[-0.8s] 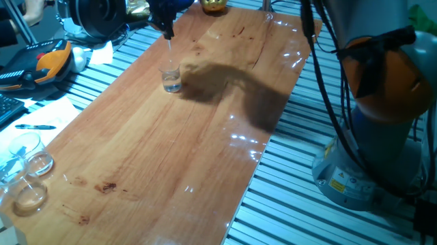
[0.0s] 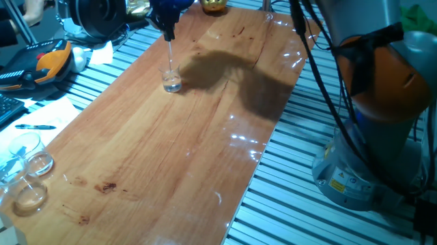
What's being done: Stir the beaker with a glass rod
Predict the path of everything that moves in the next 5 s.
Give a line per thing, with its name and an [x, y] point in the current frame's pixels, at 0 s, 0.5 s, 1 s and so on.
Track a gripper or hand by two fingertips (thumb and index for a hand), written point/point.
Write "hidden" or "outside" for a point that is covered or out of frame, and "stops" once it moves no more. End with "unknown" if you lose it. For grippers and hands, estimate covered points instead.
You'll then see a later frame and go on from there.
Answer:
glass rod: [171, 59] [169, 58] [171, 59] [170, 61] [168, 63] [166, 65] [166, 68] [167, 70] stops
gripper: [168, 40]/[170, 38] [166, 38]/[168, 37] [168, 40]/[170, 39] [166, 42]/[168, 40] [163, 45]/[165, 43] [159, 47]/[161, 45] [159, 50]/[161, 48] [161, 53]/[162, 50] stops

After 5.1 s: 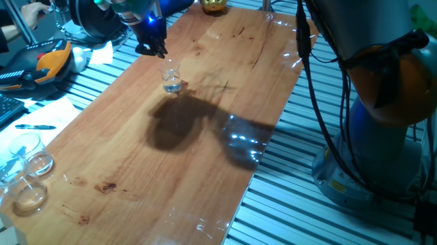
human hand: [44, 10]/[50, 8] [42, 11]/[48, 10] [42, 11]/[48, 10] [42, 12]/[48, 10] [42, 12]/[48, 11] [42, 12]/[48, 11] [42, 12]/[48, 11] [42, 12]/[48, 11] [39, 9]/[45, 8] [34, 7]/[40, 5] outside
gripper: [161, 56]/[163, 53] [160, 57]/[162, 54] [159, 58]/[161, 55] [159, 59]/[161, 56] [159, 59]/[161, 57] [160, 60]/[161, 57] [160, 60]/[161, 57] [158, 62]/[162, 54] [155, 55]/[160, 48] [158, 48]/[159, 47] [158, 42]/[158, 42]

